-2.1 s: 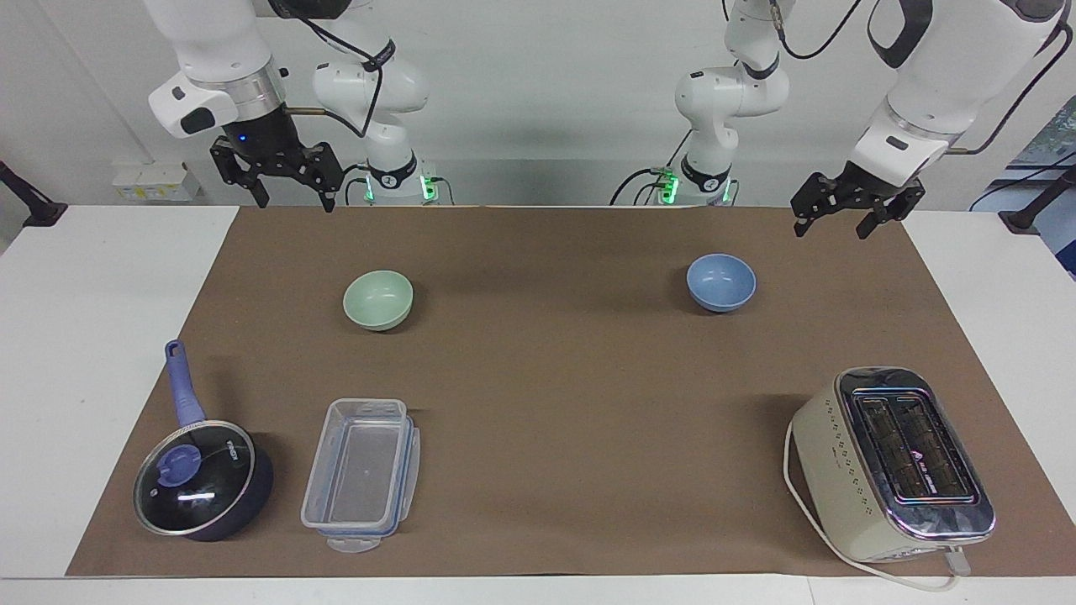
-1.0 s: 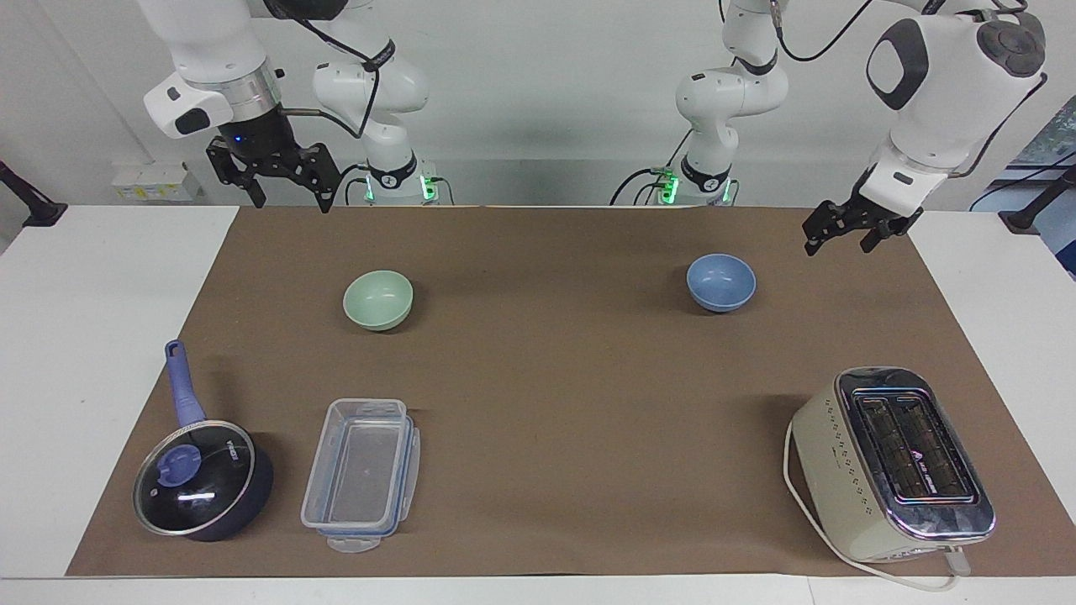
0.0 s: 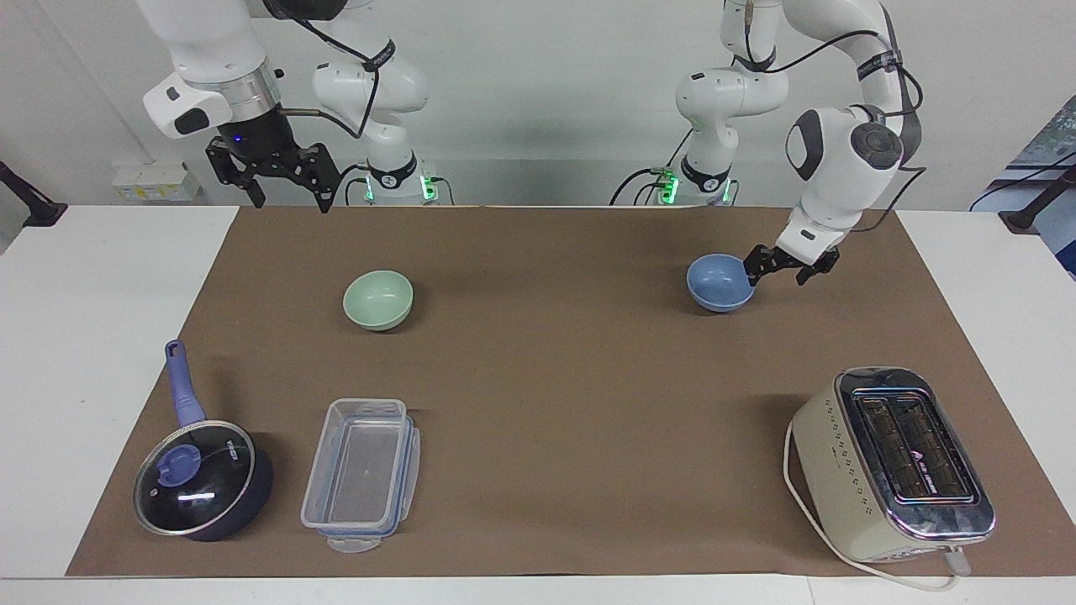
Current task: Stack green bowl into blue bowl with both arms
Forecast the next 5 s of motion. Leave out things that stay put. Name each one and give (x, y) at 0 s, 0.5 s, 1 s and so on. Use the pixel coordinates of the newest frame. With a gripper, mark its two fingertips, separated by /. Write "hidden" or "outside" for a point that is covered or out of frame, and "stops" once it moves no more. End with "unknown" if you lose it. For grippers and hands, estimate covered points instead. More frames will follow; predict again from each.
blue bowl: (721, 282) (721, 283) (720, 283) (717, 273) (647, 270) (580, 285) stops
robot's left gripper: (754, 284)/(799, 281) (732, 292)/(771, 291) (748, 295)/(754, 294) (756, 279)/(758, 279) (680, 279)/(683, 279) (605, 295)/(607, 295) (602, 304)/(632, 305) (678, 311)/(724, 309) (767, 268)/(820, 267) (786, 240)/(844, 240) (787, 240)/(845, 240)
robot's right gripper: (263, 203)/(324, 208) (263, 203)/(324, 208) (263, 203)/(324, 208) (262, 203)/(323, 208) (261, 203)/(322, 208) (261, 203)/(322, 208) (260, 203)/(321, 208) (259, 203)/(320, 208) (259, 213)/(318, 219) (284, 245)/(338, 251) (313, 274)/(359, 280)

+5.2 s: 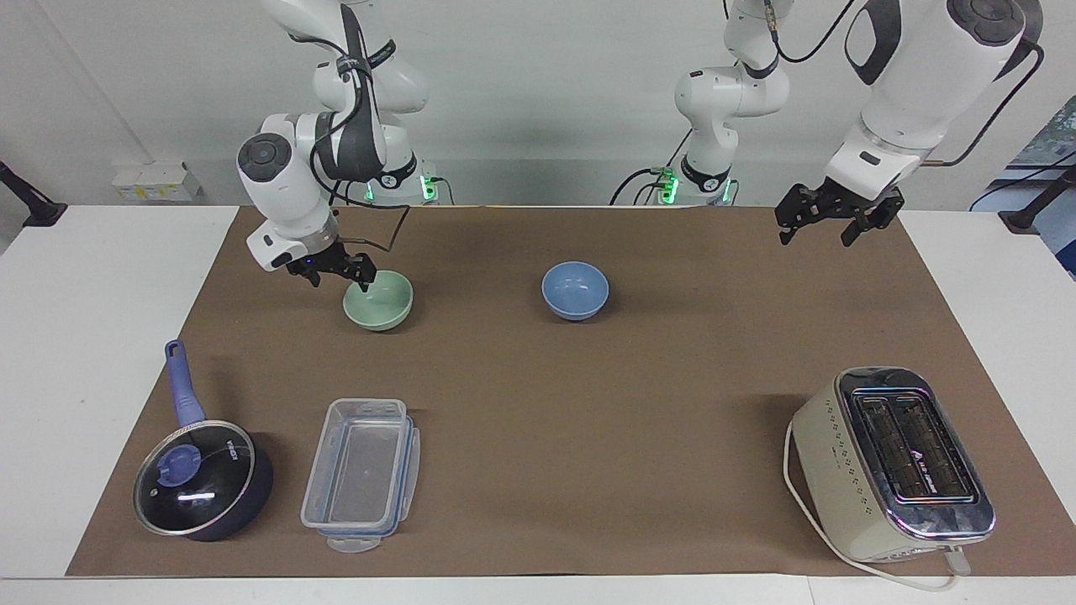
green bowl: (378, 299) (378, 299) (378, 299) (383, 295) (424, 281) (521, 263) (568, 275) (575, 286) stops
robot's right gripper: (319, 284)/(364, 288) (323, 294)/(366, 296) (335, 296)/(363, 298) (349, 297)/(351, 297) (381, 279)/(382, 279) (486, 264)/(488, 263) (539, 275)/(541, 275) (544, 284)/(546, 284) (525, 282)/(561, 280) (429, 261)/(479, 260) (336, 246)/(391, 250)

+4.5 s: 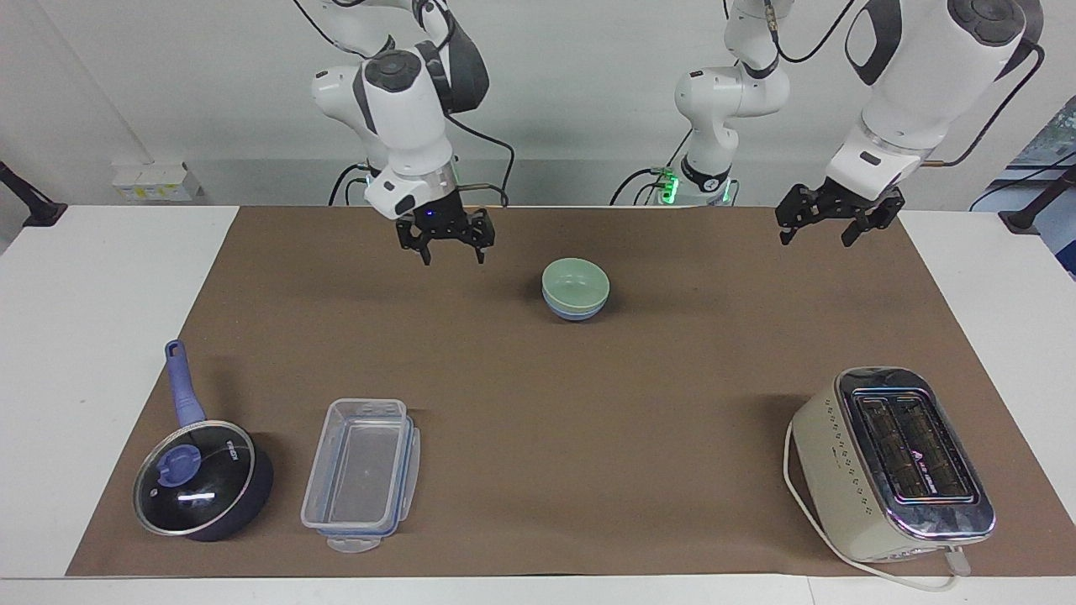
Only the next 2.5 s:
robot's right gripper: (430, 261)/(479, 260) (336, 246)/(392, 250) (273, 238)/(333, 246) (252, 210)/(314, 219) (247, 219)/(309, 227) (253, 227)/(314, 234)

